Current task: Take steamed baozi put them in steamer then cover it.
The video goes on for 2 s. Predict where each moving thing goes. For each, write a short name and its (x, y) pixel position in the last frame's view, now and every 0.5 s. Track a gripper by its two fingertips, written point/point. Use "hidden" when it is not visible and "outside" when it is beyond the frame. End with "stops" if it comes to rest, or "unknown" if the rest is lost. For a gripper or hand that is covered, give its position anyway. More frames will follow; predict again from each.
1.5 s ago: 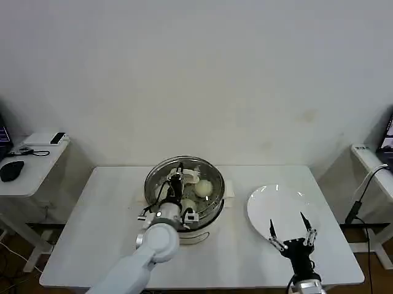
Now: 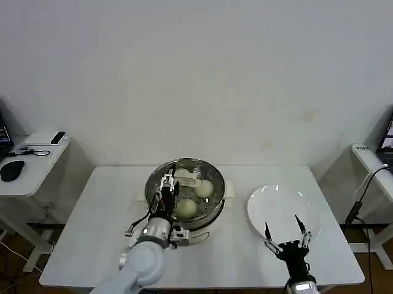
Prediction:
left gripper: (174, 164)/(178, 181) (155, 171)/(170, 189) (108, 196)/(134, 203) (87, 216)/(117, 216) (88, 225)/(117, 225)
right gripper: (266, 222)/(295, 214) (268, 228)/(296, 220) (264, 232)/(291, 224) (259, 236)/(285, 228) (254, 239)/(280, 230)

